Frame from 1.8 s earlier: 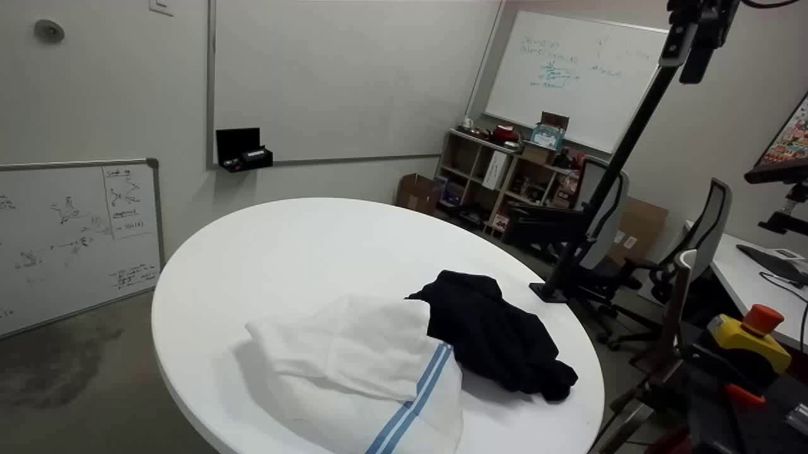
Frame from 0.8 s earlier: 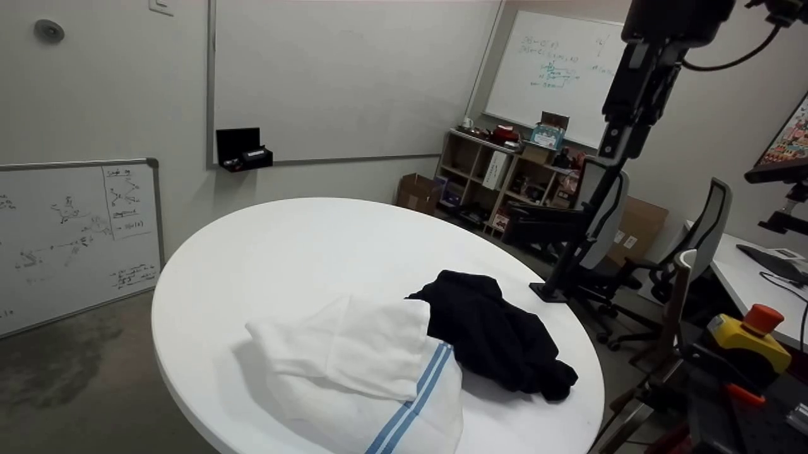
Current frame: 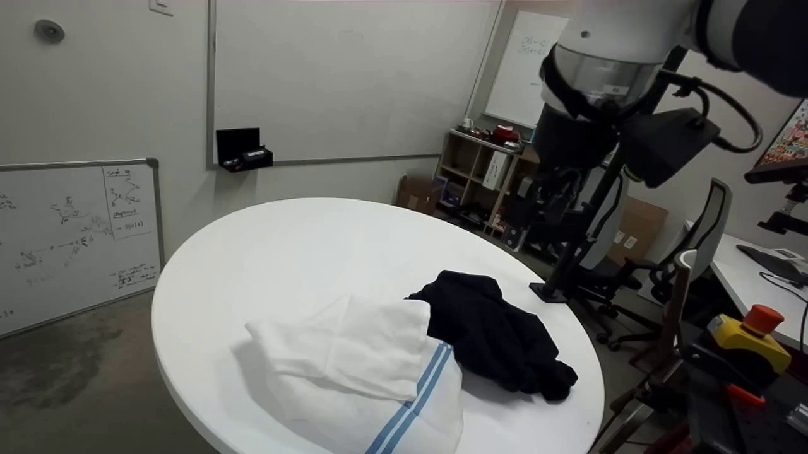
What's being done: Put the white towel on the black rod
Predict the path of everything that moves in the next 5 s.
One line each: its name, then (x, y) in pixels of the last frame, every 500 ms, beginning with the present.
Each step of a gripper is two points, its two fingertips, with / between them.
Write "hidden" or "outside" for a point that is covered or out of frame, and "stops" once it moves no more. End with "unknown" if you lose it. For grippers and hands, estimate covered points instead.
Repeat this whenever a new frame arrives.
gripper: (548, 220)/(512, 245) (515, 257)/(474, 281) (476, 277)/(435, 307) (458, 278)/(419, 310) (466, 300)/(432, 329) (448, 311)/(419, 341) (438, 314)/(413, 351) (421, 314)/(396, 353) (409, 333)/(395, 355) (401, 343)/(400, 345) (405, 317)/(403, 319)

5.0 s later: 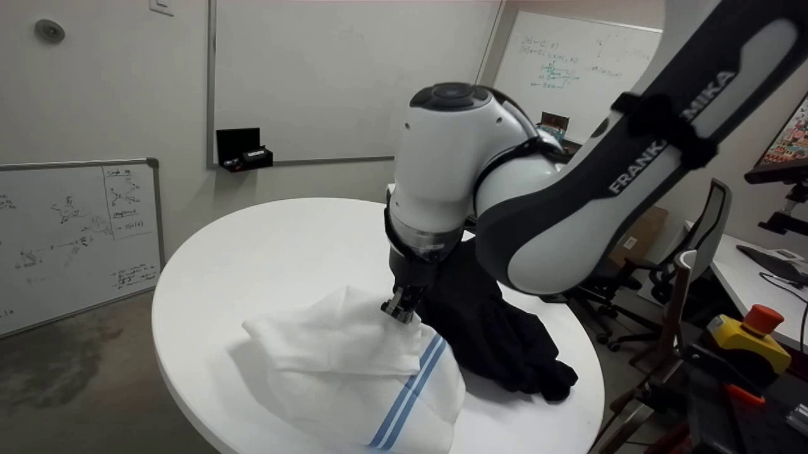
white towel with blue stripes: (365, 367) (392, 315) (420, 265) (516, 243) (579, 231) (636, 222) (649, 211) (628, 207) (598, 209) (568, 210) (554, 208)
gripper: (405, 317)/(403, 319) (431, 242)/(429, 244) (492, 168)/(490, 170) (567, 114)/(565, 115) (638, 107)/(635, 108) (699, 97)/(697, 98) (715, 97)/(712, 98) (662, 88)/(659, 89) (612, 117)/(610, 118) (590, 114)/(588, 115) (565, 114)/(563, 115)

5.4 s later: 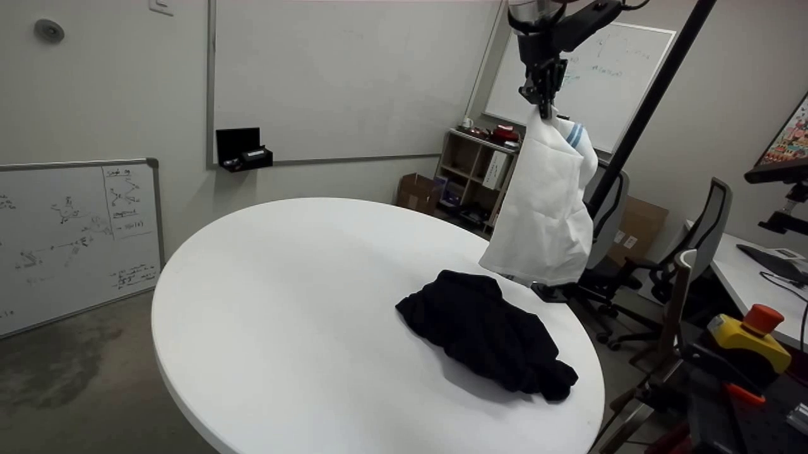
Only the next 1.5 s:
white towel with blue stripes: (544, 206) (529, 242) (526, 250) (526, 251)
gripper: (549, 116)/(547, 117) (541, 112)/(527, 127) (518, 94)/(498, 116) (476, 79)/(463, 106)

